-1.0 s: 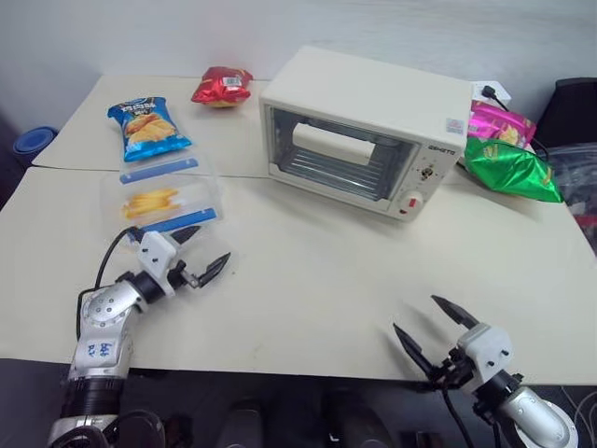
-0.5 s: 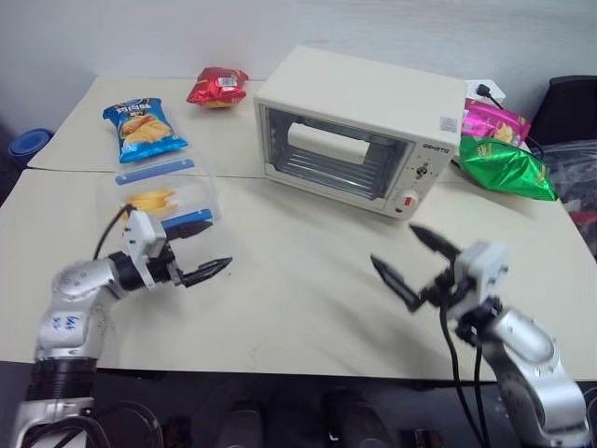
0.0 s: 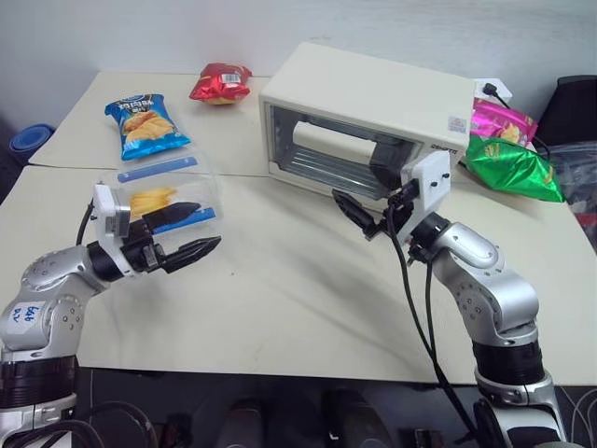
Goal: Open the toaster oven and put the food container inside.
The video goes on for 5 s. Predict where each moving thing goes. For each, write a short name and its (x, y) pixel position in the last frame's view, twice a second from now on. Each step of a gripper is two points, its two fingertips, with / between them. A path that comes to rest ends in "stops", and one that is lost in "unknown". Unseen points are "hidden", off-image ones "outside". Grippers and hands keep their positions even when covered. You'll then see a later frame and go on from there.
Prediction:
glass toaster oven door: (336, 157) (336, 157) (329, 184) (323, 210) (311, 225) stops
clear food container with blue clips: (159, 196) (159, 196) (159, 196) (159, 196) (159, 196) (159, 196) (159, 196) (159, 196) (159, 189) (256, 196) (309, 196)
left gripper: (201, 205)/(221, 238) (202, 198)/(226, 227) (236, 196)/(249, 213) (269, 194)/(272, 200) (279, 219)/(280, 223) (134, 234)/(161, 239) (83, 202)/(93, 207) (112, 199)/(114, 205) (117, 186)/(120, 191) (211, 174)/(213, 178) (262, 183)/(264, 187)
right gripper: (370, 165)/(332, 190) (362, 161)/(320, 181) (367, 211)/(331, 238) (371, 261)/(343, 295) (418, 247)/(382, 281) (390, 218)/(359, 259) (374, 215)/(345, 260) (374, 219)/(344, 264) (381, 220)/(349, 263) (397, 230)/(363, 269) (387, 238)/(359, 268)

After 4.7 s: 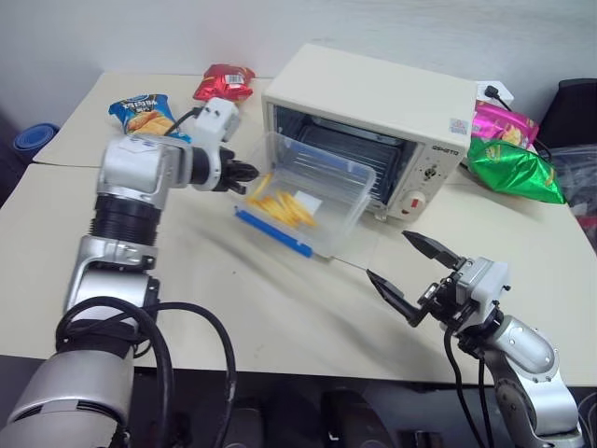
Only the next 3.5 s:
glass toaster oven door: (308, 227) (308, 227) (308, 227) (308, 227) (308, 227) (308, 227) (311, 208) (335, 165)
clear food container with blue clips: (304, 194) (313, 197) (322, 199) (331, 182) (335, 154) stops
left gripper: (257, 170)/(258, 174) (266, 192)/(268, 196) (275, 215)/(277, 219) (290, 207)/(292, 211) (287, 180)/(291, 187) (229, 193)/(232, 224) (199, 200)/(208, 239) (193, 232)/(208, 269)
right gripper: (402, 231)/(367, 270) (377, 242)/(354, 266) (352, 252)/(342, 263) (349, 227)/(346, 230) (374, 197)/(371, 201) (396, 255)/(393, 259) (361, 236)/(359, 240) (396, 221)/(389, 232)

